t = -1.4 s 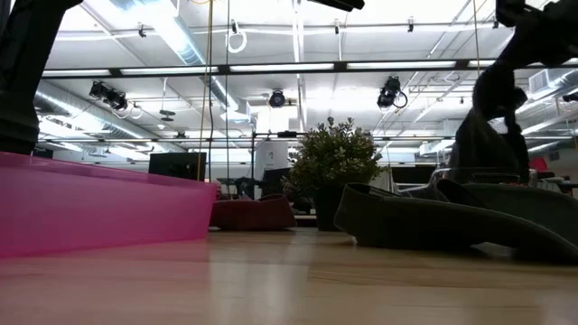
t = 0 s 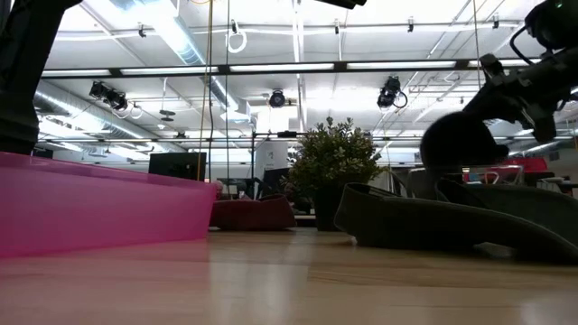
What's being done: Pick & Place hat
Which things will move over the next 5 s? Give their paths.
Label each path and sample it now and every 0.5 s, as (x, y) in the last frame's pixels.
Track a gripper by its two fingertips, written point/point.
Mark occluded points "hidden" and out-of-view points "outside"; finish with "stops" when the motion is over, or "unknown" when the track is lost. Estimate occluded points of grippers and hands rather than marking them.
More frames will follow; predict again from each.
black cap: (461, 150) (462, 151) (462, 153) (513, 173) (537, 185) stops
robot's left gripper: (355, 7)/(365, 4) (355, 7)/(365, 4) (356, 5)/(366, 2) (356, 5)/(366, 2) (352, 12)/(363, 10) (352, 13)/(362, 10) (352, 13)/(363, 10) (349, 17)/(359, 15) (336, 29)/(345, 30) (336, 29)/(345, 31) (331, 29)/(341, 32)
robot's right gripper: (456, 120)/(456, 121) (462, 129)/(463, 131) (444, 85)/(449, 105) (446, 30)/(442, 57) (465, 6)/(473, 36) (521, 46)/(524, 59) (518, 90)/(518, 96) (492, 40)/(511, 60) (415, 15)/(426, 32) outside outside

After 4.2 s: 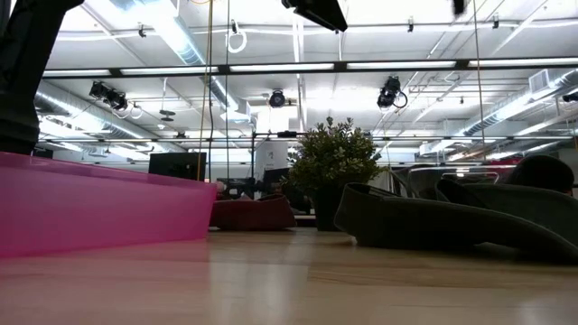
black cap: (537, 185) (537, 185) (537, 185) (537, 185) (537, 185) (537, 185) (537, 185) (537, 185) (519, 163) (479, 153) (463, 160)
robot's right gripper: outside outside outside (444, 17)/(434, 23) (511, 85)/(491, 89) (557, 123)/(530, 124) (569, 157)/(541, 152) (549, 165)/(532, 158) (533, 135)/(533, 135) (488, 96)/(488, 96) (481, 118)/(481, 118)

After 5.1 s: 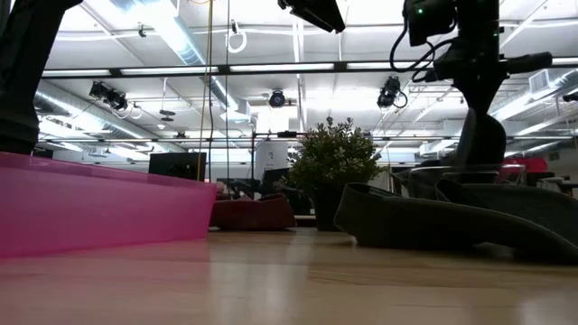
black cap: (464, 162) (460, 151) (460, 165) (458, 184) (442, 189) stops
clear plastic bin: (466, 199) (468, 199) (475, 198) (475, 198) (451, 198) (446, 197) (452, 197) stops
robot's right gripper: (484, 118)/(484, 118) (480, 96)/(480, 96) (480, 119)/(480, 119) (475, 154)/(475, 154) (435, 162)/(426, 159) (434, 186)/(429, 178) (434, 153)/(428, 145) (448, 78)/(453, 88) (507, 59)/(516, 80) outside outside

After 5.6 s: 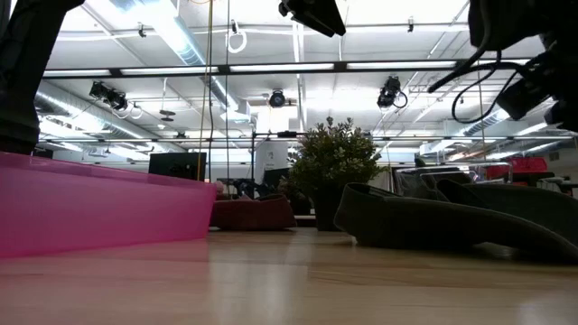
dark red cap: hidden hidden hidden (540, 81) (508, 25) (504, 9) (488, 4) hidden hidden (459, 20) (385, 50)
robot's left gripper: (333, 35)/(344, 34) (333, 36)/(343, 35) (333, 35)/(343, 35) (339, 34)/(347, 32) outside outside outside outside outside outside outside

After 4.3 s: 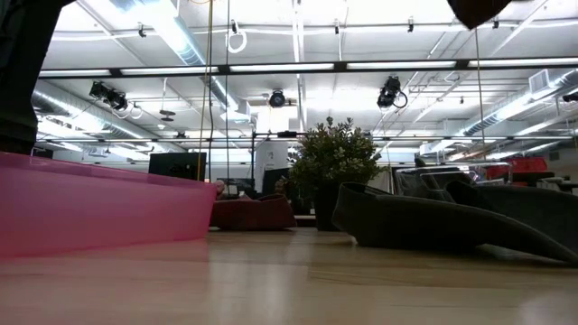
dark red cap: (478, 6) (432, 41) (315, 64) (216, 77) (193, 49) hidden hidden hidden (87, 59) (134, 73) (121, 97)
robot's left gripper: outside outside outside (201, 2)/(200, 2) outside outside outside outside outside outside (154, 16)/(153, 15)
robot's right gripper: outside outside outside outside outside outside outside outside/(434, 3) outside/(434, 4) stops

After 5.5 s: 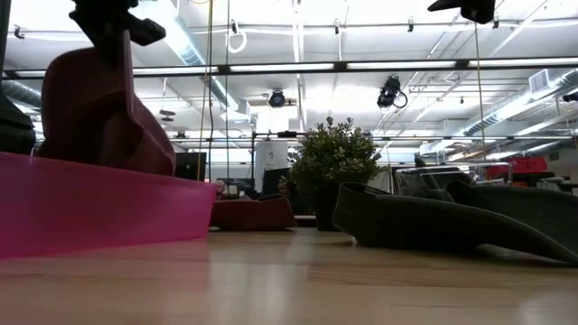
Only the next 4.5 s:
dark red cap: (107, 122) (118, 126) (129, 131) (129, 146) (125, 159) (117, 172) (110, 185) (113, 206) stops
robot's left gripper: (117, 67)/(116, 67) (137, 86)/(135, 86) (141, 80)/(140, 80) (151, 105)/(150, 105) (149, 108)/(148, 108) (146, 134)/(145, 135) (124, 159)/(117, 162) (83, 161)/(46, 153) (106, 116)/(81, 112) (196, 74)/(207, 68)
robot's right gripper: outside/(430, 10) outside/(424, 17) outside/(423, 19) outside/(423, 18) outside/(423, 18) outside/(423, 18) outside/(423, 18) outside/(423, 17) outside/(423, 17) outside/(419, 14)

